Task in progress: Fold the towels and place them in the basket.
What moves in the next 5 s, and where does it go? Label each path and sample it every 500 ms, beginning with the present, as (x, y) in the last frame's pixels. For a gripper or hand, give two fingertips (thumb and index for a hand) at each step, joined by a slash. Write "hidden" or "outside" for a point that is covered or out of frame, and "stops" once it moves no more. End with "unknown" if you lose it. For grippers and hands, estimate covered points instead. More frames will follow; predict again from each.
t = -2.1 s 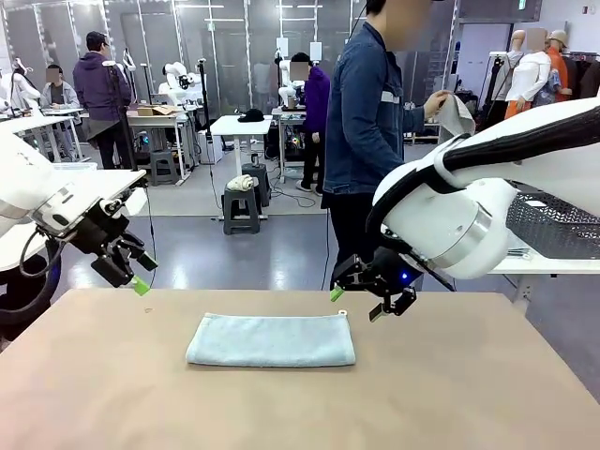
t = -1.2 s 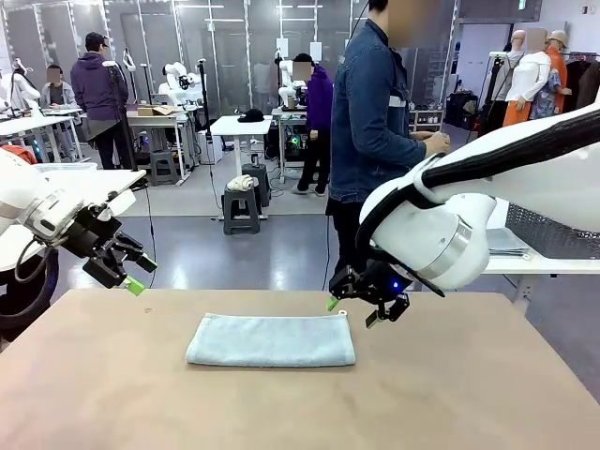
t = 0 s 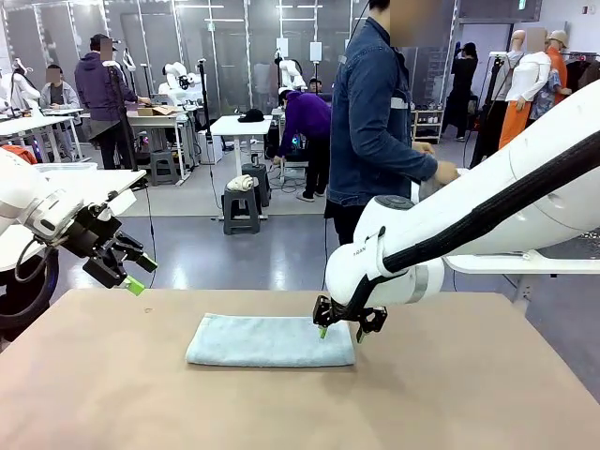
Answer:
light blue towel: (272, 341) (272, 341) (272, 341) (272, 341) (272, 341) (278, 341) (290, 341) (308, 340) (295, 338) (280, 337) (274, 337)
hand on the left: (457, 172)/(459, 179) (458, 172)/(462, 179) (459, 172)/(464, 180) (445, 184)/(449, 193) (424, 202)/(424, 212) outside outside outside outside outside outside
hand on the right: (430, 150)/(435, 154) outside outside outside outside (430, 161)/(436, 166) outside outside outside outside outside
robot's right gripper: (357, 341)/(323, 335) (357, 340)/(324, 332) (355, 344)/(328, 338) (352, 344)/(333, 341) (349, 344)/(338, 342) (342, 343)/(341, 342) (357, 340)/(355, 340) (378, 322)/(376, 322) (329, 313)/(326, 313) (278, 303)/(275, 303) (263, 310)/(261, 309)

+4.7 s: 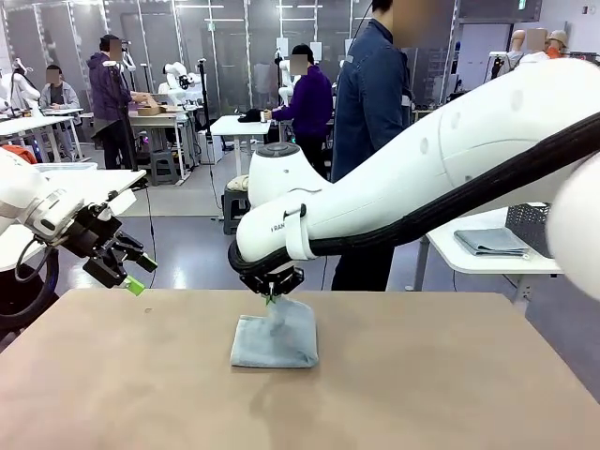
gray towel: hidden hidden hidden hidden hidden hidden (445, 203) (457, 207) (487, 210) (502, 237) (498, 239)
hand on the left: outside outside outside outside outside outside (450, 197)/(443, 206) (466, 193)/(460, 201) (500, 199)/(494, 207) (515, 234)/(512, 243) (508, 240)/(499, 251)
robot's right gripper: (272, 302)/(269, 301) (256, 311)/(254, 311) (263, 314)/(247, 311) (268, 314)/(235, 305) (282, 306)/(242, 295) (317, 300)/(275, 287) (320, 299)/(279, 287) (320, 300)/(279, 287) (320, 299)/(279, 287) (320, 314)/(279, 302) (321, 334)/(282, 323)

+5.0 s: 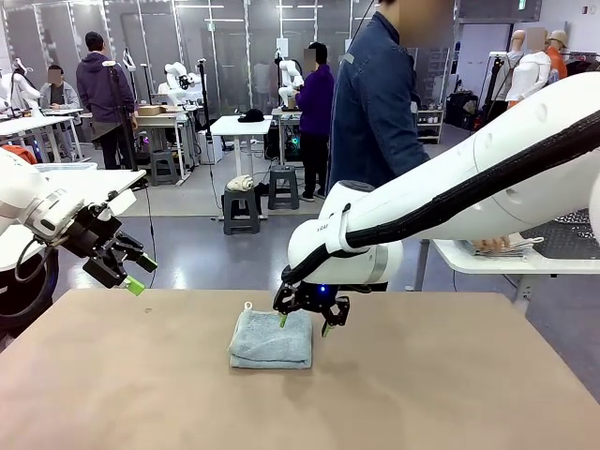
light blue towel: (271, 338) (271, 338) (271, 338) (271, 338) (272, 339) (272, 339) (273, 339) (280, 338) (325, 331) (402, 322) (453, 314)
green towel with loop: hidden (432, 175) (432, 175) (432, 175) hidden hidden hidden hidden (423, 182) (377, 217) (328, 238)
hand on the left: (508, 240)/(499, 251) outside outside (415, 262)/(405, 269) outside outside outside outside (328, 227)/(324, 236) (312, 219)/(311, 228) (314, 209)/(315, 221)
hand on the right: outside outside outside outside outside outside outside outside (415, 185)/(425, 184) (372, 192)/(378, 196) (336, 195)/(340, 202)
robot's right gripper: (321, 334)/(282, 323) (321, 340)/(285, 329) (316, 344)/(289, 337) (314, 345)/(292, 339) (304, 344)/(302, 344) (303, 344)/(301, 343) (303, 342)/(301, 342) (305, 340)/(302, 340) (357, 333)/(355, 333) (441, 321)/(439, 321) (486, 313)/(484, 313)

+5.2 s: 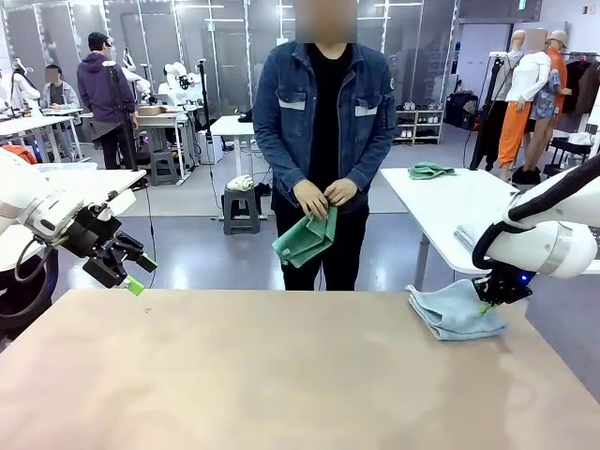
green towel with loop: (307, 238) (318, 244) (315, 253) (306, 262) (279, 272) (273, 285) (278, 300) (284, 251) (280, 274) (269, 361) (268, 370)
hand on the left: (325, 202)/(325, 217) (312, 210)/(310, 223) (295, 219)/(292, 229) (272, 228)/(269, 236) (235, 237)/(232, 245) (231, 250)/(227, 257) (238, 260)/(234, 267) (214, 172)/(216, 170) (202, 188)/(201, 183) (209, 297)/(198, 298) (220, 305)/(208, 309)
hand on the right: (325, 194)/(330, 202) (334, 207)/(336, 214) (337, 219)/(337, 226) (330, 229)/(330, 237) (295, 232)/(298, 241) (299, 246)/(303, 254) (310, 261)/(313, 269) (356, 179)/(362, 185) (368, 190)/(373, 200) (345, 287)/(345, 304) (338, 290)/(344, 310)
robot's right gripper: (489, 311)/(485, 311) (506, 311)/(483, 308) (511, 282)/(480, 278) (525, 225)/(487, 221) (547, 207)/(505, 204) stops

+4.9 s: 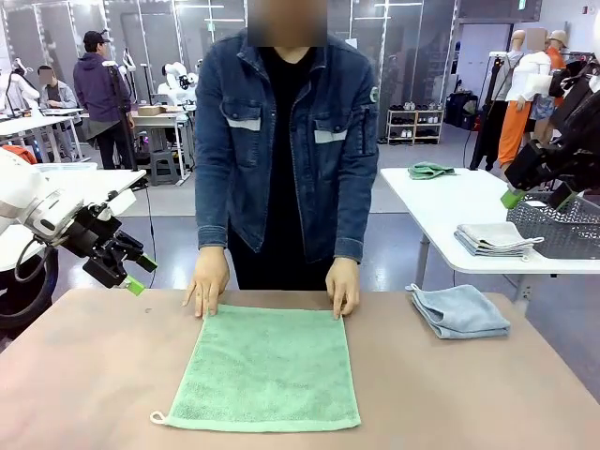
green towel: (430, 171) (430, 171) (430, 171) hidden hidden hidden (441, 141) (433, 161) (435, 183) (429, 187) (422, 190)
hand on the left: (213, 312)/(199, 316) (249, 276)/(246, 283) (244, 288)/(238, 297) (298, 287)/(292, 296) outside outside outside (452, 155)/(455, 165) (454, 137)/(461, 143) (453, 148)/(456, 157) (453, 159)/(450, 171)
hand on the right: (331, 296)/(337, 318) (364, 265)/(375, 277) (349, 231)/(351, 241) (349, 220)/(352, 230) outside outside (438, 113)/(443, 112) (437, 138)/(444, 141) (432, 136)/(440, 135) outside outside
robot's left gripper: (141, 291)/(154, 270) (141, 291)/(155, 269) (155, 273)/(169, 247) (182, 310)/(195, 275) (170, 353)/(189, 312) (154, 388)/(175, 345) (153, 388)/(174, 345) (153, 403)/(176, 358) (156, 432)/(179, 382) (164, 431)/(179, 382) (167, 431)/(181, 384)
robot's right gripper: (548, 207)/(506, 204) (552, 205)/(504, 202) (486, 196)/(445, 206) (383, 257)/(363, 289) (371, 337)/(374, 380) (367, 357)/(374, 403) (367, 357)/(374, 403) (361, 366)/(368, 414) (342, 399)/outside (346, 410)/outside (344, 406)/outside

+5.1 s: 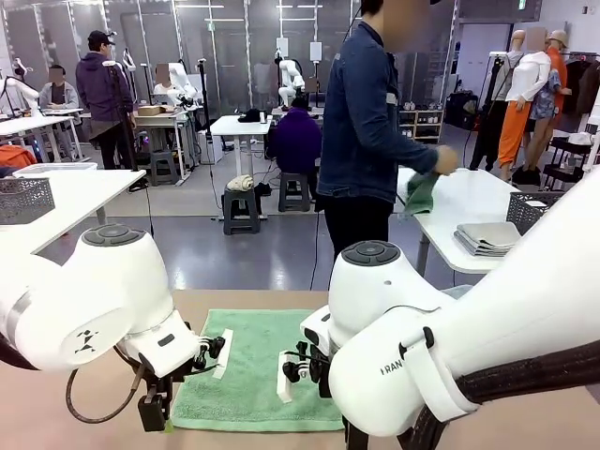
green towel: (421, 191) (437, 197) (453, 203) (443, 203) (442, 203) (444, 202) (446, 201) (447, 196) (448, 191) (448, 190) (449, 195)
hand on the left: (453, 161)/(449, 173) (445, 184)/(440, 195) (437, 206)/(431, 217) (429, 202)/(422, 213) (443, 203)/(436, 213) (463, 204)/(456, 214) (477, 205)/(470, 215) (470, 206)/(463, 216) (463, 206)/(456, 218) (458, 205)/(451, 217) (455, 203)/(448, 214)
robot's left gripper: (167, 431)/(181, 384) (166, 437)/(180, 390) (170, 444)/(186, 397) (171, 447)/(188, 400) (171, 444)/(184, 407) (174, 438)/(183, 412) (175, 435)/(183, 410) (178, 425)/(181, 416) (183, 420)/(184, 418) stops
robot's right gripper: (344, 407)/outside (348, 406)/outside (349, 405)/outside (349, 409)/outside (346, 412)/outside (345, 414)/(348, 447) (345, 411)/(348, 442) (345, 416)/(346, 430) (345, 419)/(345, 422) stops

